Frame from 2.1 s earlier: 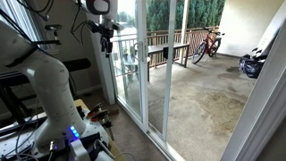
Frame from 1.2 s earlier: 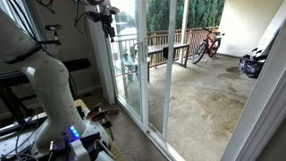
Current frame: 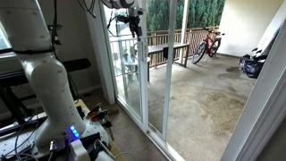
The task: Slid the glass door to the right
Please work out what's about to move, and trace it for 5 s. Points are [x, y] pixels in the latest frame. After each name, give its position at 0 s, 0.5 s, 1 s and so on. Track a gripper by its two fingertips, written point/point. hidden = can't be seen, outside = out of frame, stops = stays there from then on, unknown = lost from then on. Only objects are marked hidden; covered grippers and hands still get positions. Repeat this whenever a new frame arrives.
gripper: [140, 41]/[135, 38] [141, 42]/[136, 39] [144, 46]/[139, 43] [145, 46]/[139, 43] [146, 45]/[141, 42] [148, 52]/[142, 49] [142, 45]/[136, 42] [144, 42]/[138, 38] [146, 43]/[140, 40] [146, 46]/[141, 42] [146, 47]/[141, 43]

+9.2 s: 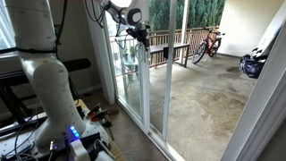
white-framed sliding glass door: [130, 61] [130, 61] [132, 62] [134, 63] [138, 65] [143, 67] [150, 70] [159, 72] [168, 73] [178, 74] [186, 75]
gripper: [147, 51]/[142, 47] [148, 50]/[143, 47] [149, 51]/[145, 47] [152, 53]/[148, 48] [157, 54]/[153, 49] [162, 57]/[160, 52] [169, 61]/[168, 54] [180, 66]/[179, 57] [192, 70]/[193, 60] [205, 76]/[207, 64] [215, 81]/[217, 67]

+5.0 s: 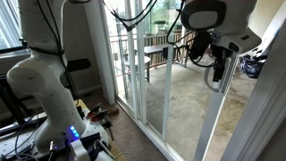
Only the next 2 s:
white-framed sliding glass door: [186, 75] [192, 75] [195, 75] stops
gripper: [215, 81]/[217, 67] [219, 83]/[223, 67] [220, 83]/[224, 66] [195, 84]/[192, 70] [168, 71]/[161, 63]

